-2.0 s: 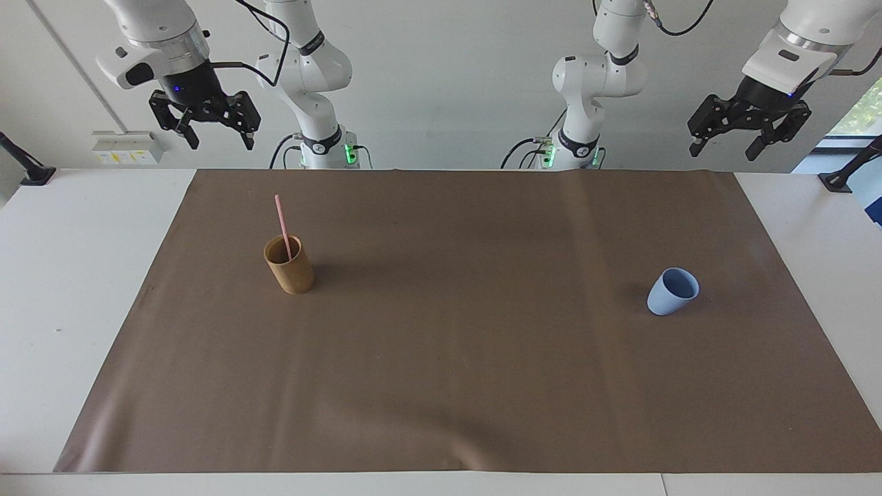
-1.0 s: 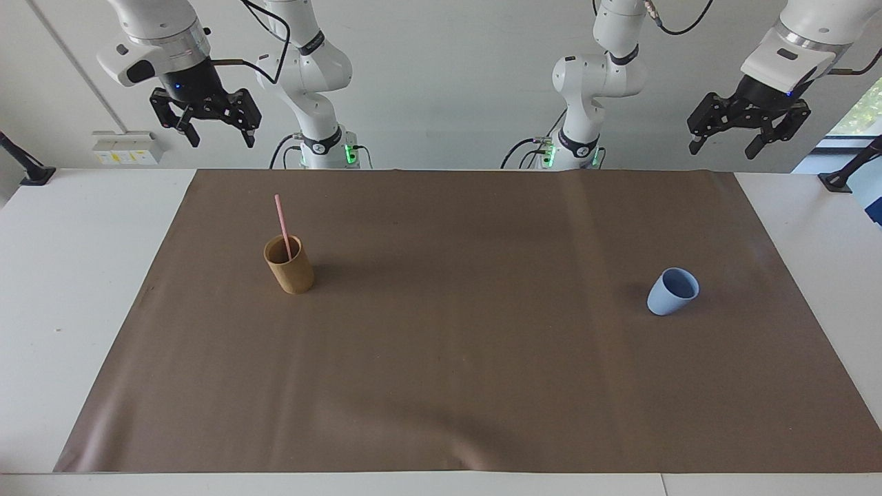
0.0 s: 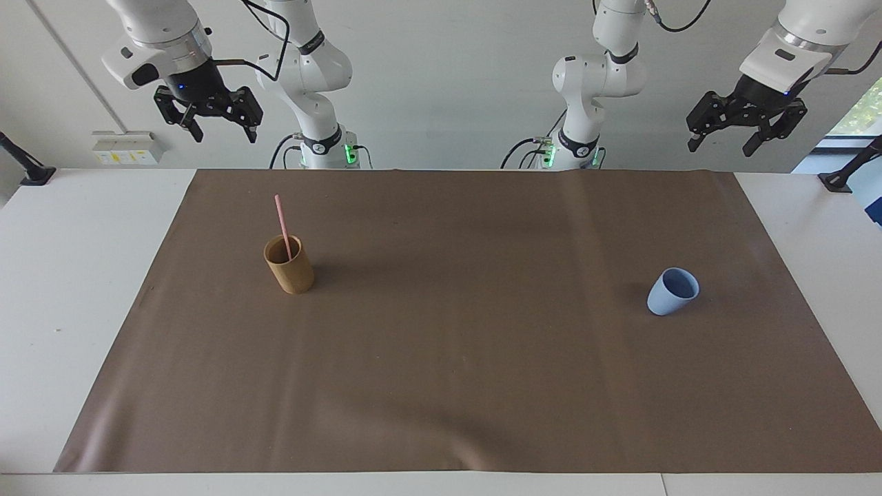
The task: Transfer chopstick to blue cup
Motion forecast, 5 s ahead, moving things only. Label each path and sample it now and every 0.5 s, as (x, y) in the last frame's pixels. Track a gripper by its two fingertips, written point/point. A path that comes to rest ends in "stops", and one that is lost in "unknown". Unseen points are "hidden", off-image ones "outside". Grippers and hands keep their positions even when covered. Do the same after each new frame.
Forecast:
right gripper: (690, 150)/(747, 156) (690, 153)/(746, 157) (690, 153)/(746, 157) (691, 153)/(746, 157) (692, 155)/(748, 159) (694, 156)/(751, 161) (696, 159)/(753, 163) (712, 206)/(765, 211) (709, 263)/(757, 269) (683, 287)/(727, 292) (681, 289)/(712, 296)

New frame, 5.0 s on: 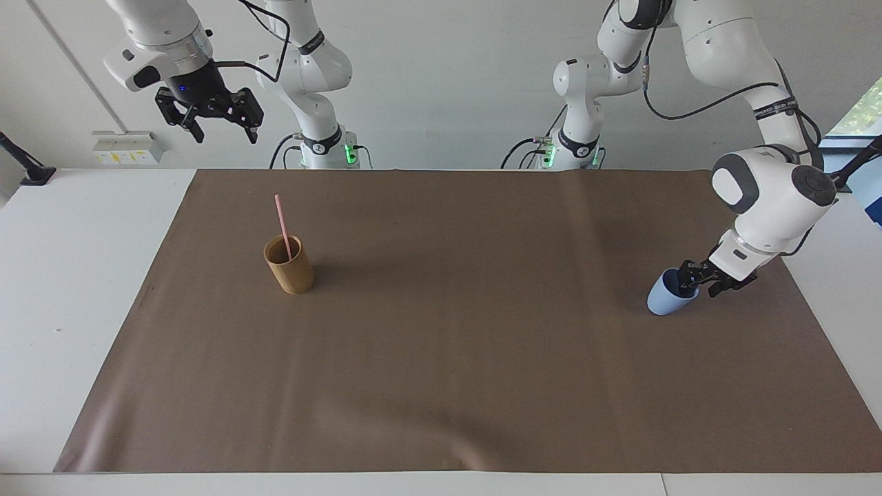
blue cup: (673, 292) (674, 293) (649, 284) (573, 273) (493, 258) (465, 252) (459, 250) stops
left gripper: (200, 142)/(254, 142) (200, 142)/(254, 142) (201, 142)/(255, 143) (211, 160)/(263, 161) (237, 196)/(284, 195) (256, 215)/(300, 213) (259, 219)/(303, 216) (256, 219)/(302, 216) (261, 220)/(299, 217) (277, 222)/(287, 220) (280, 222)/(285, 220)
right gripper: (681, 289)/(711, 296) (686, 289)/(693, 292) (661, 280)/(668, 283) (583, 267)/(590, 271) (502, 251)/(509, 255) (474, 245)/(481, 249) (466, 244)/(476, 250) (455, 243)/(478, 249) (473, 241)/(509, 245) (564, 228)/(611, 230) (671, 202)/(722, 208)

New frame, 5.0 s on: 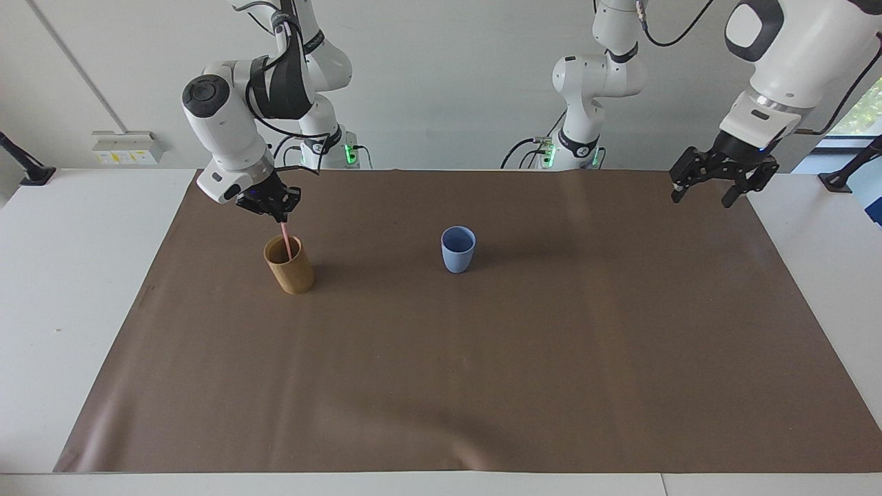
pink chopstick: (287, 241) (285, 239) (279, 215) (303, 193) (376, 190) (449, 207) (467, 210) (466, 204) (464, 204) (460, 212) (458, 220)
left gripper: (280, 222)/(285, 220) (278, 217)/(283, 217) (268, 186)/(275, 184) (292, 160)/(299, 159) (367, 155)/(374, 155) (444, 177)/(451, 177) (464, 179)/(471, 179) (464, 173)/(471, 173) (463, 174)/(470, 174) (458, 182)/(465, 182) (455, 187)/(462, 187)
right gripper: (675, 201)/(726, 207) (717, 170)/(771, 177) stops

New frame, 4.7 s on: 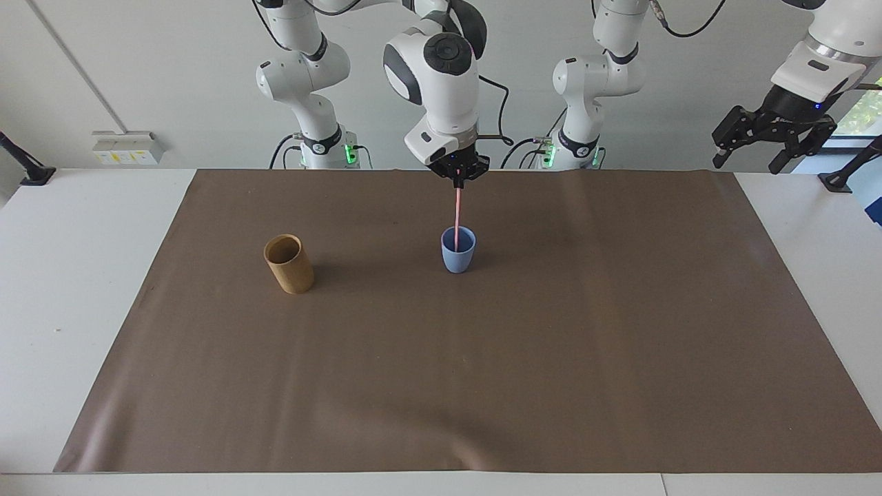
left gripper: (455, 187)/(462, 187) (456, 187)/(463, 187) (447, 191)/(475, 193) (441, 189)/(481, 193) (374, 176)/(422, 181) (292, 155)/(345, 161) (230, 123)/(280, 131) (184, 120)/(234, 128) (212, 142)/(264, 147) (201, 145)/(252, 151) (194, 143)/(247, 149)

